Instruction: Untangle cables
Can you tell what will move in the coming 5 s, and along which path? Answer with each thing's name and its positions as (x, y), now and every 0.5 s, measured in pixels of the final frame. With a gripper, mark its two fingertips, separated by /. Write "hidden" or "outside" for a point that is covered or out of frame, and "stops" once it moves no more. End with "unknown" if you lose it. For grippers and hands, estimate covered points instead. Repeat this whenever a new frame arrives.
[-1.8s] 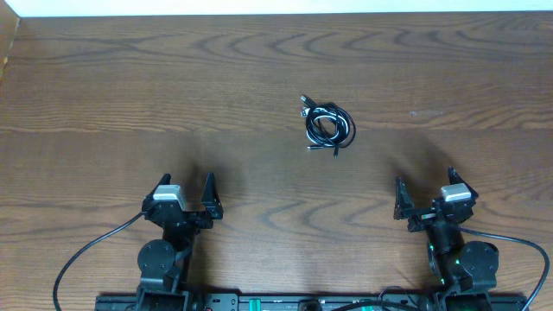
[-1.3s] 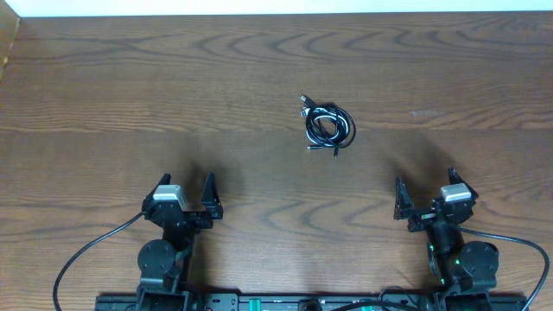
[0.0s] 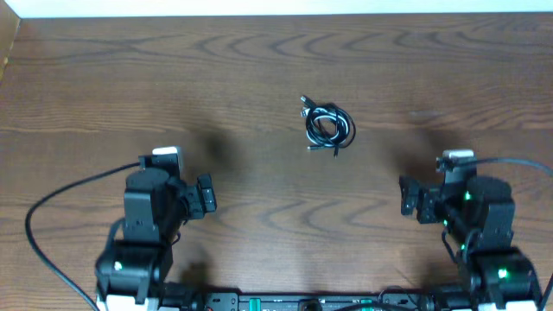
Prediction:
white cable: (326, 124) (326, 124) (326, 124) (324, 124) (317, 122) (327, 147) (320, 141) (329, 132) (334, 130) (333, 132) (327, 139)
short black USB cable: (327, 124) (327, 124) (327, 124) (326, 123) (318, 120) (330, 150) (319, 142) (325, 126) (329, 124) (329, 127) (325, 135)
long black cable: (331, 127) (331, 127) (331, 127) (329, 126) (320, 124) (333, 155) (323, 143) (329, 123) (335, 118) (337, 118) (335, 122)
robot's left gripper: (165, 182)/(208, 177) (170, 181)/(212, 176) (176, 181)/(217, 174) (204, 166)/(245, 165) (204, 166)/(245, 165) (232, 150)/(269, 148) (253, 143)/(288, 140) (254, 156)/(289, 154) (276, 130)/(313, 140) (316, 141)/(318, 141) (318, 129)/(319, 129)
robot's right gripper: (402, 177)/(448, 174) (390, 170)/(434, 164) (385, 139)/(428, 135) (339, 105)/(376, 96) (332, 114)/(333, 114) (328, 138)/(328, 138) (305, 121)/(305, 121) (358, 111)/(386, 113) (378, 128)/(416, 133) (388, 133)/(429, 142) (336, 148)/(367, 138)

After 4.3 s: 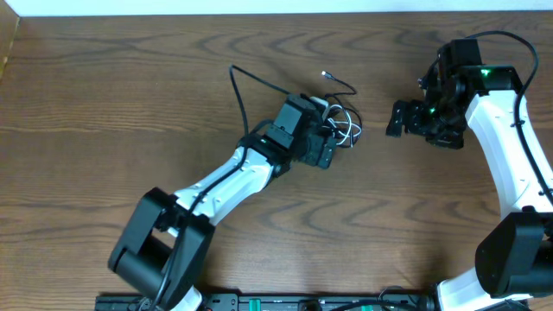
white cable: (336, 129) (328, 137) (328, 140) (315, 136) (312, 143) (320, 156) (320, 158) (318, 159) (325, 152) (331, 146) (331, 147)
short black USB cable: (331, 123) (326, 133) (325, 135) (311, 133) (312, 138) (324, 146) (323, 149) (320, 150) (329, 135) (337, 125) (338, 126)
long black cable: (338, 115) (336, 122) (333, 121) (349, 121) (373, 128) (389, 137) (383, 139) (383, 139) (389, 140) stops
robot's left gripper: (301, 131)/(335, 145) (324, 119)/(326, 119) (323, 130)/(325, 131) (305, 150)/(307, 151) (237, 124)/(239, 124) (298, 157)/(300, 158) (301, 149)/(302, 149) (306, 156)/(307, 157) (257, 147)/(292, 156) (303, 142)/(321, 149) (310, 137)/(318, 140)
robot's right gripper: (389, 132)/(429, 141) (356, 147)/(390, 144) (342, 125)/(367, 117) (366, 123)/(366, 123) (486, 140)/(486, 140) (350, 136)/(371, 124) (319, 150)/(335, 131) (317, 141)/(318, 140) (391, 135)/(391, 135) (377, 140)/(377, 140) (376, 140)/(376, 140)

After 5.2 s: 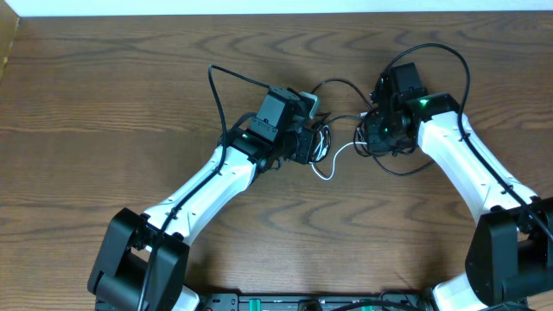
white cable: (332, 148) (329, 142) (339, 141) (342, 143) (344, 145) (350, 147) (352, 147) (343, 144) (335, 141) (324, 131) (310, 120)
short black USB cable: (339, 127) (335, 126) (341, 130) (343, 134) (344, 135) (345, 133) (344, 133) (339, 134) (335, 135) (327, 135) (318, 135)
robot's left gripper: (312, 138)/(314, 139) (306, 127)/(308, 127) (319, 129)/(321, 128) (269, 123)/(279, 121) (311, 148)/(327, 146) (312, 142)/(314, 142) (271, 123)/(281, 120) (318, 154)/(335, 153) (316, 136)/(317, 136) (275, 137)/(276, 137) (247, 77)/(248, 77)
robot's right gripper: (371, 141)/(381, 141) (325, 136)/(345, 138) (351, 140)/(351, 140) (378, 140)/(378, 140) (348, 144)/(348, 144) (351, 147)/(351, 147) (370, 147)/(370, 147) (358, 151)/(358, 151) (379, 151)/(379, 151) (406, 156)/(406, 156) (416, 144)/(419, 145)

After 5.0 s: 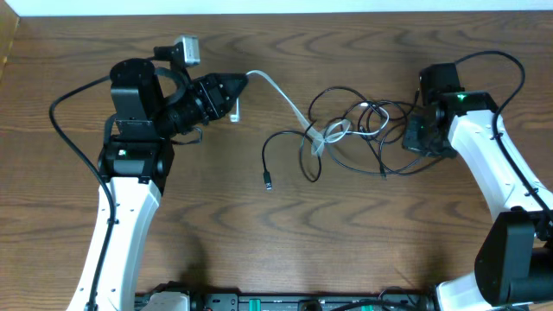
white cable: (311, 117) (299, 142) (291, 152) (318, 134) (389, 115) (493, 98) (529, 105) (540, 121) (547, 131) stops
long black cable: (386, 138) (396, 152) (398, 154) (398, 154) (398, 154) (398, 154) (398, 154) (398, 154) (398, 154) (395, 155) (396, 145)
robot's left gripper: (244, 78)/(245, 78) (278, 139)/(280, 139) (259, 135)/(261, 135) (255, 135)/(257, 135) (233, 136)/(261, 135) (234, 140)/(262, 138) (235, 140)/(261, 138) (235, 140)/(261, 138) (234, 140)/(261, 138) (226, 158)/(254, 156) (226, 159)/(254, 156)
robot's right gripper: (421, 146)/(422, 146) (327, 139)/(352, 135) (316, 162)/(330, 159) (330, 164)/(330, 164) (443, 25)/(443, 25) outside outside outside (516, 95)/(543, 116) (359, 147)/(391, 153) (354, 131)/(354, 131)

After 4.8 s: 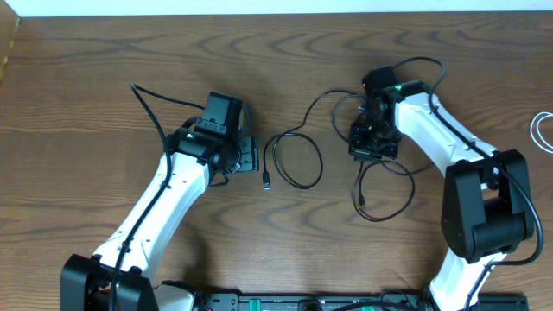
short black USB cable: (320, 136) (327, 128) (330, 127) (330, 129) (330, 129) (330, 129) (330, 129) (330, 114) (347, 81) (391, 65) (466, 76)
long black cable: (388, 157) (413, 122) (420, 116) (418, 135) (412, 150) (407, 151) stops
robot's left gripper: (226, 158)/(254, 156) (226, 159)/(254, 156) (252, 138)/(284, 137) (263, 146)/(295, 146) (258, 146)/(291, 146) (258, 146)/(291, 146) (258, 146)/(291, 146) (258, 146)/(291, 146) (258, 146)/(290, 146) (249, 154)/(282, 154) (249, 155)/(282, 154)
robot's right gripper: (357, 158)/(357, 158) (415, 22)/(415, 22) (480, 46)/(480, 46) (455, 119)/(455, 119) (411, 97)/(445, 103) (363, 88)/(397, 76) (363, 106)/(387, 98) (374, 108)/(374, 108) (412, 23)/(412, 23) (409, 58)/(409, 58) outside

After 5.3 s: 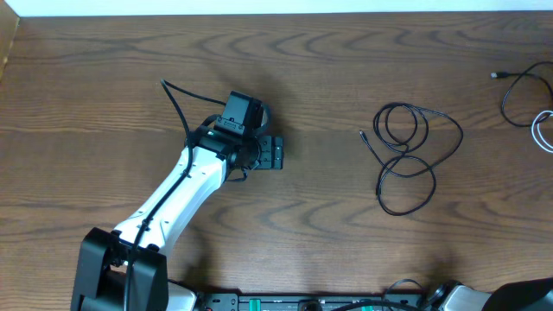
short black USB cable: (529, 93) (516, 87) (504, 83) stops
long black cable: (409, 155) (409, 155) (409, 155) (409, 155) (409, 155) (409, 156) (370, 142) (361, 140) (361, 139) (355, 141) (343, 141)
robot's left gripper: (249, 155)/(282, 154) (249, 155)/(282, 154) (249, 155)/(282, 155) (249, 155)/(282, 155) (248, 158)/(281, 158) (248, 158)/(281, 158) (249, 157)/(281, 156) (249, 157)/(281, 156) (248, 157)/(281, 156) (248, 159)/(281, 158) (238, 162)/(272, 161)
robot's right gripper: outside outside outside (472, 114)/(492, 125) (396, 139)/(421, 144) (389, 154)/(389, 154) (319, 88)/(323, 86) (415, 108)/(443, 110) (421, 146)/(454, 163) (417, 145)/(417, 145) (340, 158)/(344, 155)

